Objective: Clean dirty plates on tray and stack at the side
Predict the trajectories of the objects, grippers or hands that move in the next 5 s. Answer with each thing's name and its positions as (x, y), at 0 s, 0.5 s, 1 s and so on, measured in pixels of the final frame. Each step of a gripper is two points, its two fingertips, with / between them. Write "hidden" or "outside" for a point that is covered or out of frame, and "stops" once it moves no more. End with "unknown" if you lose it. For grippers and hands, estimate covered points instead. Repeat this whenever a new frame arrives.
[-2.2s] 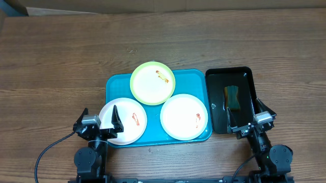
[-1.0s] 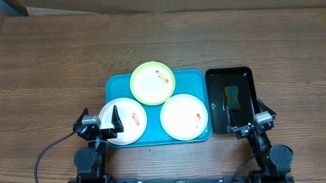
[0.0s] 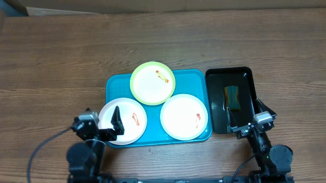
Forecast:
robot's left gripper: (89, 110)/(116, 107) (92, 98)/(119, 92) (123, 96)/(137, 92) (150, 107)/(160, 107) (154, 108)/(160, 108) (157, 111)/(164, 111) (160, 112)/(167, 113) (159, 112)/(168, 112) (157, 113)/(166, 114) (156, 115)/(164, 115) (155, 113)/(163, 113)
robot's right gripper: (227, 107)/(255, 99) (227, 107)/(255, 99) (227, 107)/(255, 99) (227, 107)/(255, 99) (227, 107)/(255, 99) (227, 107)/(255, 99) (227, 107)/(255, 99) (230, 103)/(258, 97) (231, 83)/(260, 82) (226, 85)/(252, 87) (228, 96)/(253, 101)

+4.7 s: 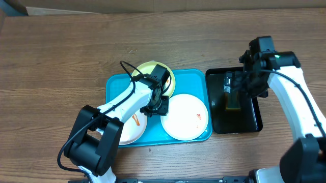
green and yellow sponge: (232, 98) (232, 102) (233, 105) (233, 109) stops
robot's right gripper: (226, 90)/(251, 93) (229, 96)/(249, 100) (229, 104)/(245, 108) (227, 109)/(247, 113) (226, 98)/(245, 101) (228, 102)/(243, 105) (230, 108)/(244, 111) (228, 108)/(242, 111) (235, 114)/(235, 114) (231, 108)/(242, 111) (232, 107)/(241, 109)

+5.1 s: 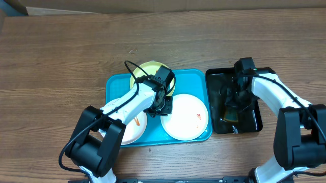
green and yellow sponge: (232, 110) (233, 108) (235, 105) (236, 104) (236, 102) (234, 101) (229, 102) (215, 100) (197, 101) (195, 105) (196, 107)
robot's left gripper: (160, 112)/(165, 112) (162, 113)/(162, 113) (159, 112)/(161, 112) (159, 112)/(159, 112) stops
robot's right gripper: (234, 108)/(238, 108) (238, 103)/(238, 103) (239, 100)/(239, 100) (238, 101)/(238, 101) (240, 100)/(240, 100) (237, 97)/(237, 97) (233, 98)/(233, 98) (220, 95)/(220, 95) (196, 96)/(196, 96) (199, 102)/(200, 101) (197, 105)/(207, 102)

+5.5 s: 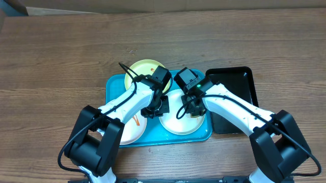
white plate: (182, 112) (181, 113) (180, 114) (181, 113) (181, 112) (182, 112) (182, 112) (182, 112) (181, 110) (183, 102) (201, 87)
green and yellow sponge: (196, 107) (193, 110) (192, 116) (185, 114) (195, 102) (216, 98) (238, 104) stops
robot's left gripper: (158, 114)/(158, 114) (158, 114)/(158, 114) (157, 114)/(157, 114) (158, 114)/(158, 114) (158, 114)/(158, 114) (158, 113)/(158, 113) (158, 113)/(158, 113) (155, 114)/(161, 113) (160, 114)/(160, 114) (156, 97)/(156, 97) (165, 67)/(165, 67)
robot's right gripper: (198, 105)/(204, 103) (202, 111)/(202, 111) (195, 117)/(195, 117) (190, 112)/(190, 112) (192, 99)/(192, 99) (229, 94)/(229, 94) (241, 103)/(244, 104) (237, 94)/(252, 97) (251, 77)/(270, 84) (264, 79)/(288, 92) (266, 76)/(289, 88)

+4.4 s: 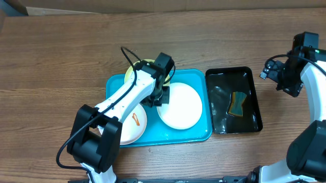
white plate: (179, 106) (196, 91) (214, 77) (223, 68) (227, 61) (233, 63) (188, 67) (125, 70) (70, 72) (75, 78) (77, 81)
robot's left gripper: (157, 103)/(157, 103) (160, 74)/(160, 74) (188, 63)/(188, 63) (199, 64)/(200, 64) (209, 59)/(209, 59) (216, 58)/(216, 58) (193, 58)/(193, 58) (90, 58)/(90, 58) (54, 89)/(55, 89) (60, 90)/(69, 81) (103, 75)/(112, 69)
robot's right gripper: (264, 79)/(286, 91) (264, 79)/(288, 92) (272, 74)/(295, 88) stops

